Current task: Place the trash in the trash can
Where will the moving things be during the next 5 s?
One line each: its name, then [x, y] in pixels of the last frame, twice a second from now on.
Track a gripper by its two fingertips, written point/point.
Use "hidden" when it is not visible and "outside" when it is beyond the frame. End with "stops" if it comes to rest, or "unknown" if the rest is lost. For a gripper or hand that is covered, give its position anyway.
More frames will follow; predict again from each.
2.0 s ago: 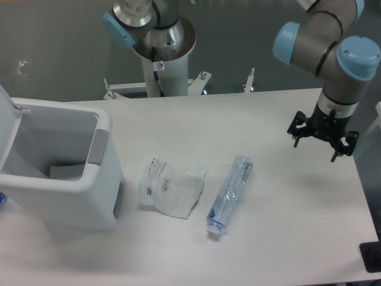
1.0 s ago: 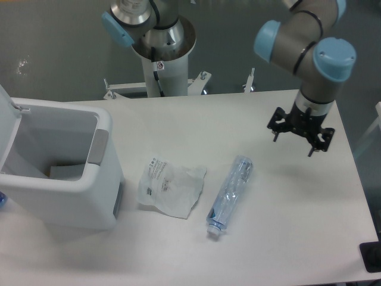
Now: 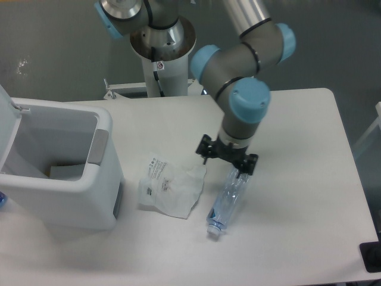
white plastic bag: [171, 188] [171, 188] [171, 188] [171, 189] [171, 191] [172, 193] [172, 195] [182, 198] [171, 201] [129, 171] [79, 132]
gripper: [238, 177]/[207, 165] [203, 166]/[175, 152] [180, 172]/[153, 158] [166, 169]/[140, 156] [167, 173]/[140, 161] [167, 174]/[142, 164] [158, 170]/[155, 169] [170, 167]/[170, 167] [160, 168]/[160, 168] [140, 149]/[140, 149] [82, 91]/[82, 91]

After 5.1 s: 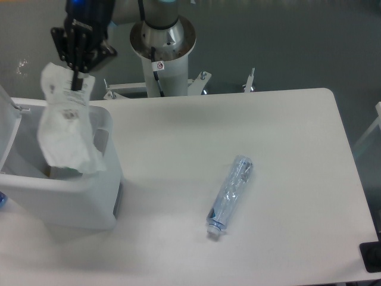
white plastic bag: [67, 123] [59, 126] [51, 130] [43, 133] [56, 144] [67, 164] stops
gripper: [71, 86]/[71, 86] [51, 85]/[51, 85] [38, 91]/[37, 90] [64, 107]/[34, 82] [130, 113]/[91, 95] [185, 111]/[142, 99] [246, 159]/[208, 152] [269, 188]/[234, 184] [258, 204]/[225, 197] [243, 211]/[211, 201] [242, 218]/[211, 207]

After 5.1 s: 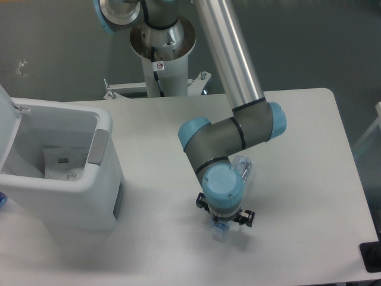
clear plastic bottle: [231, 196] [233, 198] [227, 207] [210, 217] [173, 203] [104, 152] [64, 130] [33, 120] [58, 175] hidden hidden
gripper: [242, 222]/[211, 210] [231, 221]/[217, 216] [229, 229]/[214, 223] [211, 241]/[193, 233] [177, 222]/[157, 209] [106, 162]/[85, 140] [31, 121]/[13, 97] [19, 127]/outside [36, 138]/[6, 92] [64, 145]/[30, 104] [209, 160]/[165, 130]

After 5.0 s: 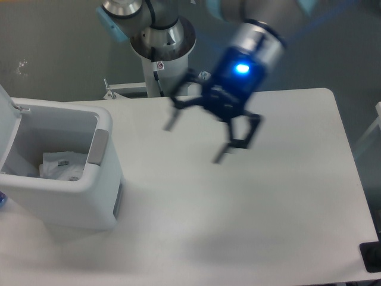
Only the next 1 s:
gripper: [209, 160]/[165, 130] [306, 182]/[264, 167] [336, 181]/[296, 175]

